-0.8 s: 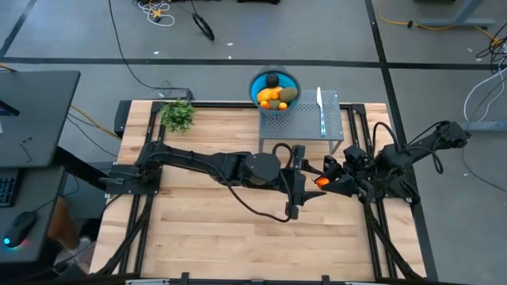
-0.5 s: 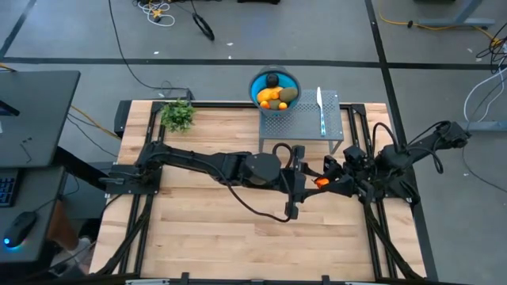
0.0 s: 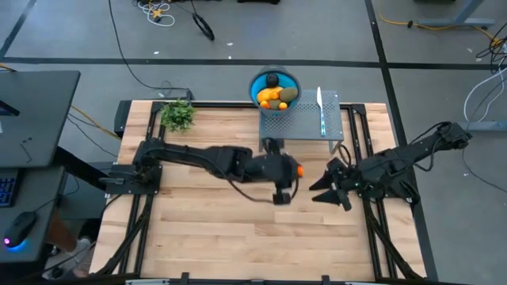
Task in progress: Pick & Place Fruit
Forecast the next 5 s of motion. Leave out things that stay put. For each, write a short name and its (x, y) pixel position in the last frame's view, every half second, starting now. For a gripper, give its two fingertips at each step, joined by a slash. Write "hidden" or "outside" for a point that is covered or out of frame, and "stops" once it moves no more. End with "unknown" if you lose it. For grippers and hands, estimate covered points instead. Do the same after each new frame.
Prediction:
small orange fruit: (297, 170) (272, 94) stops
robot's left gripper: (301, 168)/(302, 177) (270, 101)/(276, 106) (262, 86)/(267, 91) (265, 93)/(271, 98) (267, 95)/(276, 103) (256, 98)/(265, 108) (250, 118)/(262, 130) (253, 126)/(266, 138) (253, 130)/(266, 142) (243, 143)/(250, 150) (253, 166)/(253, 166)
robot's right gripper: (312, 200)/(309, 190) (312, 198)/(313, 189) (306, 182)/(309, 175) (304, 176)/(306, 171) (304, 177)/(306, 172) (317, 206)/(315, 198) (342, 184)/(342, 183) (324, 174)/(324, 173) (318, 169)/(318, 168) (317, 164)/(316, 164) (317, 165)/(316, 164)

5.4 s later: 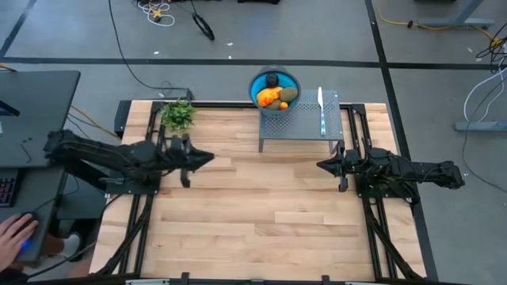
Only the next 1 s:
robot's left gripper: (216, 155)/(216, 157) (191, 151)/(191, 154) (198, 176)/(197, 179)

